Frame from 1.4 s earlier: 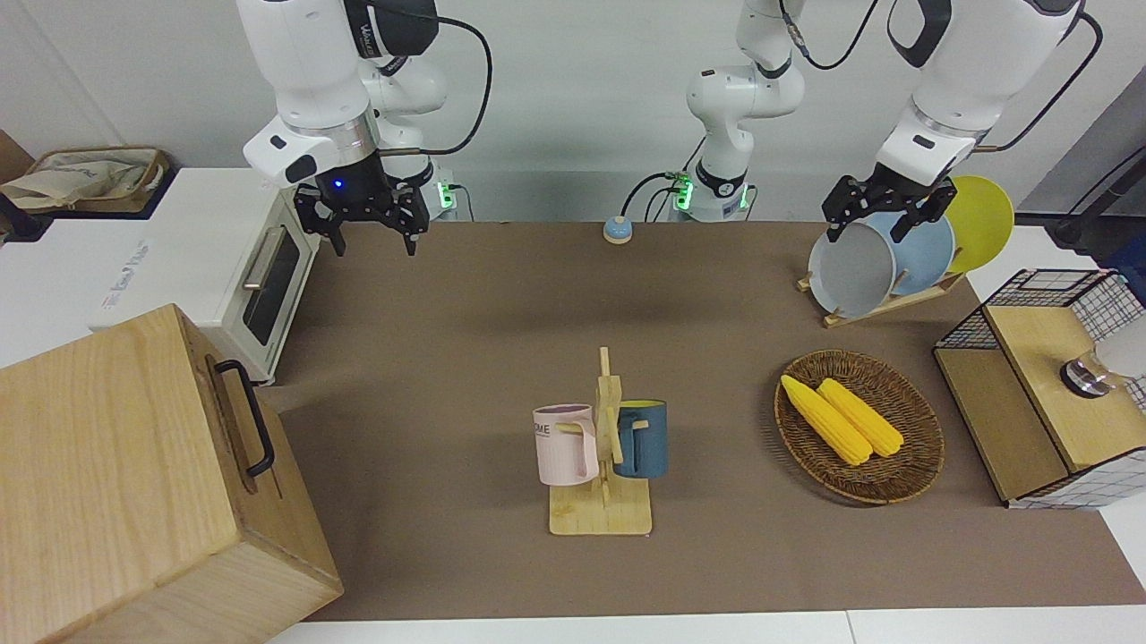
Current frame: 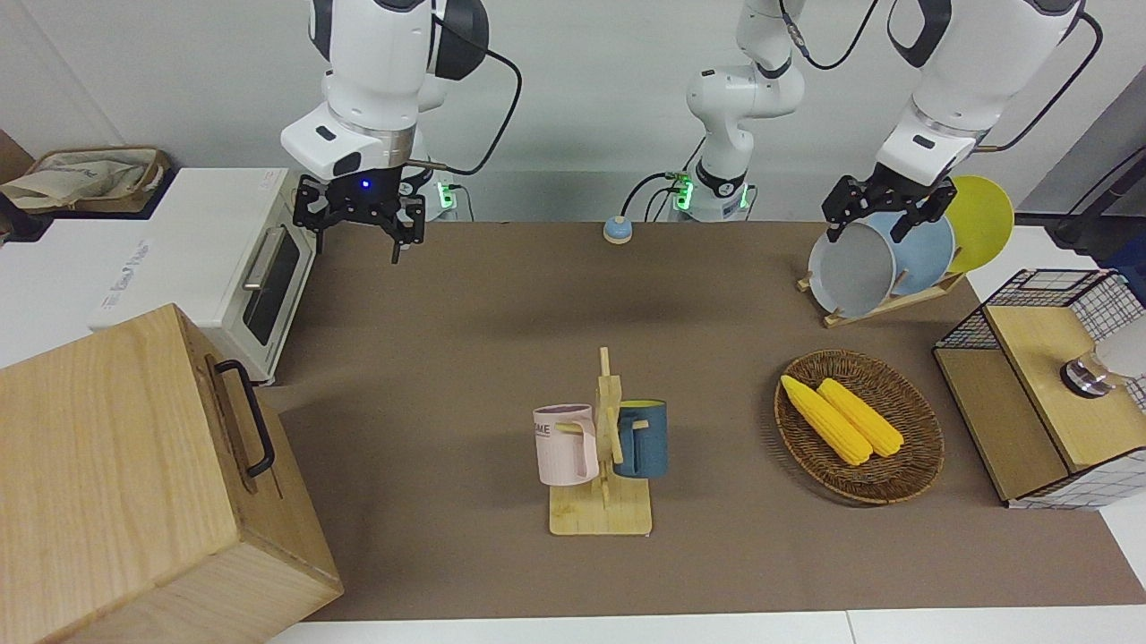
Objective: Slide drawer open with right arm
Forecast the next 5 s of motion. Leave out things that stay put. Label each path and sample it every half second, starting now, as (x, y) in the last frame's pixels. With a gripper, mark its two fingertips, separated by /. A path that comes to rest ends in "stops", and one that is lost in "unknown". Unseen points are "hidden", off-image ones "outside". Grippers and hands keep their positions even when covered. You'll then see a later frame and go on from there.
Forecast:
wooden drawer with black handle: (140, 479) (140, 479) (140, 479) (140, 479) (140, 479) (140, 479) (140, 479) (140, 479) (140, 479) (167, 467) (195, 456)
robot's right gripper: (323, 250)/(391, 260) (324, 263)/(388, 280) (316, 292)/(367, 316) (296, 335)/(334, 360) (272, 370)/(303, 398) (250, 384)/(279, 415) (239, 398)/(267, 428) (230, 418)/(245, 432) (233, 425)/(239, 431) (241, 423)/(247, 428) (287, 402)/(291, 408)

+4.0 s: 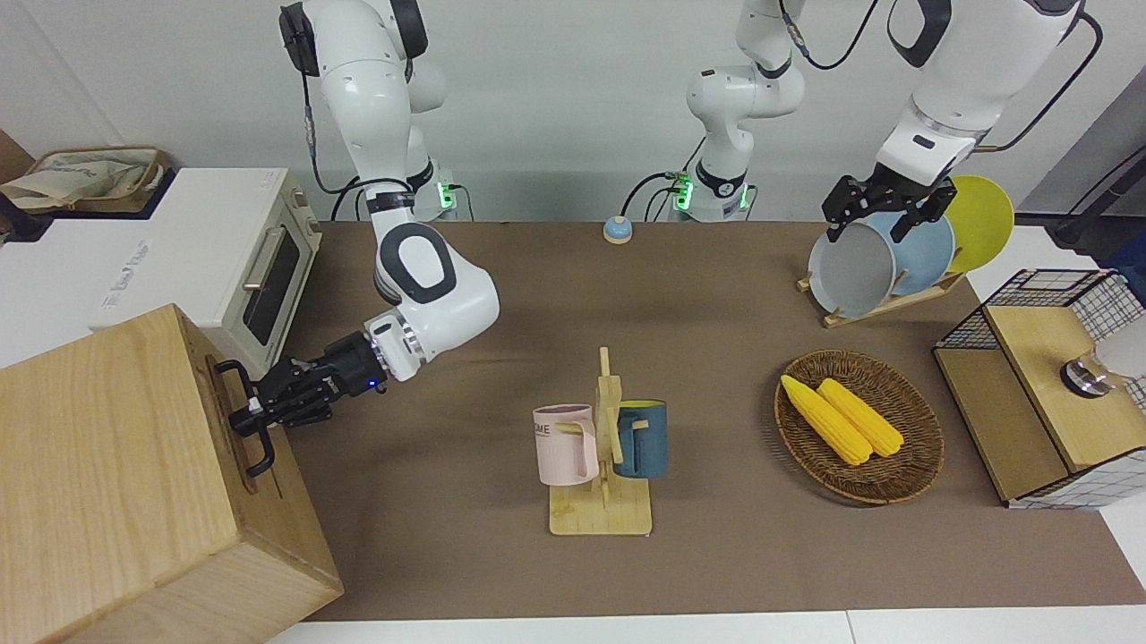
wooden drawer with black handle: (140, 479) (167, 467) (195, 456) (240, 435) (295, 410) (315, 401) (331, 394) stops
small green packet: hidden hidden (254, 406) (290, 390) (349, 363) (369, 354) (387, 345) stops
robot's right gripper: (233, 425)/(239, 431) (241, 423)/(247, 428) (287, 402)/(291, 408) (334, 380)/(338, 386) (398, 352)/(401, 358) (436, 334)/(438, 341) (439, 334)/(442, 342) (446, 320)/(457, 349) (459, 313)/(472, 346) (483, 299)/(506, 330) (479, 270)/(523, 296)

